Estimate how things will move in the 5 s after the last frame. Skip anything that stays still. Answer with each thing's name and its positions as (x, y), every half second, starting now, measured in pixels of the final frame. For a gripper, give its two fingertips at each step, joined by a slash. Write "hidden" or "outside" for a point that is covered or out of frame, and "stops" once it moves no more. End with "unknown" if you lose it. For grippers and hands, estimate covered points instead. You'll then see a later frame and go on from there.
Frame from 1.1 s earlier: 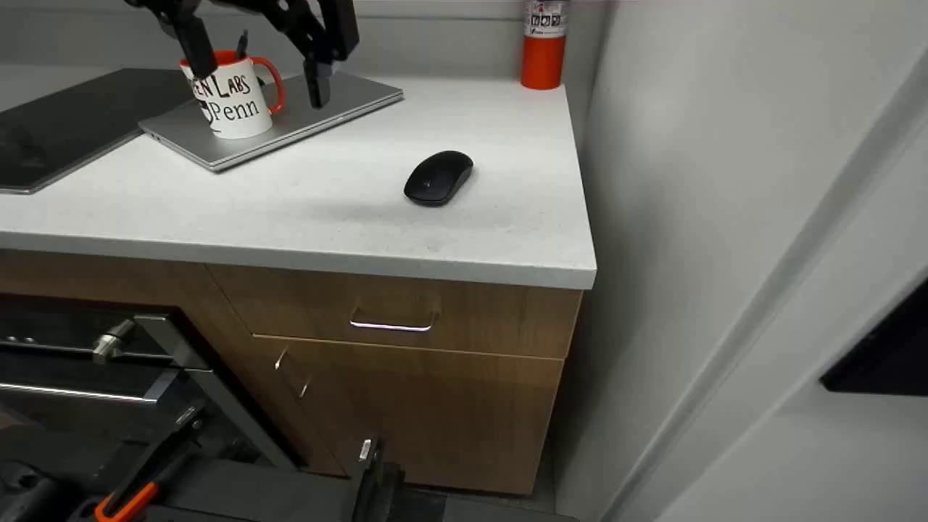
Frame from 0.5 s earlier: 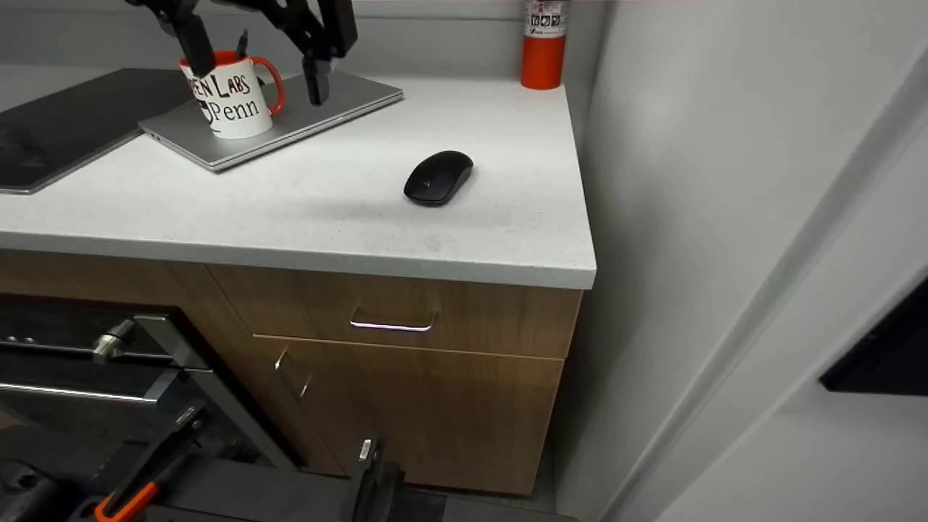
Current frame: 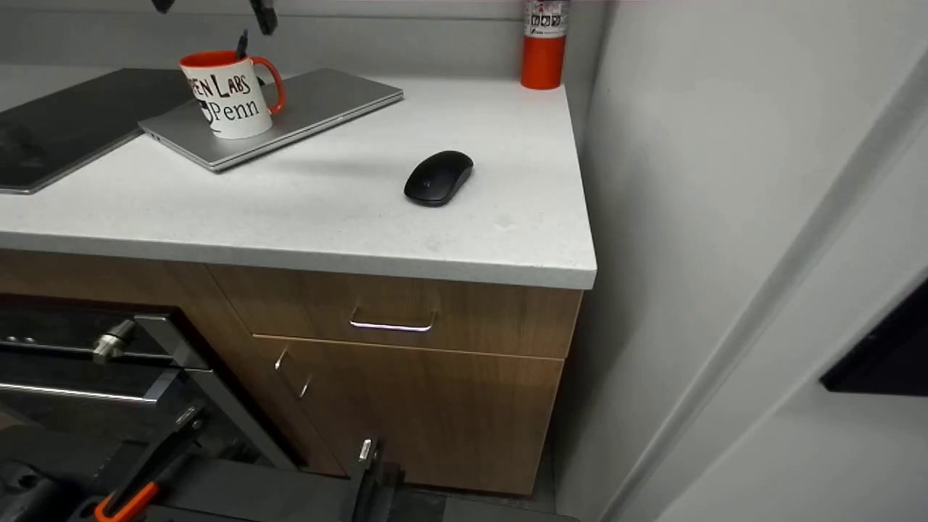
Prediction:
black pen: (235, 78) (235, 78) (235, 78) (235, 78) (235, 78) (235, 78) (235, 78) (235, 74) (223, 45) (225, 27) (276, 88)
gripper: (264, 24)/(168, 3) (232, 6)/outside (251, 8)/outside (282, 32)/(213, 10) (294, 46)/(230, 25) (278, 50)/(212, 29) (266, 60)/(236, 50) (247, 49)/(246, 48) (228, 21)/(227, 21) outside (312, 30)/(311, 30)

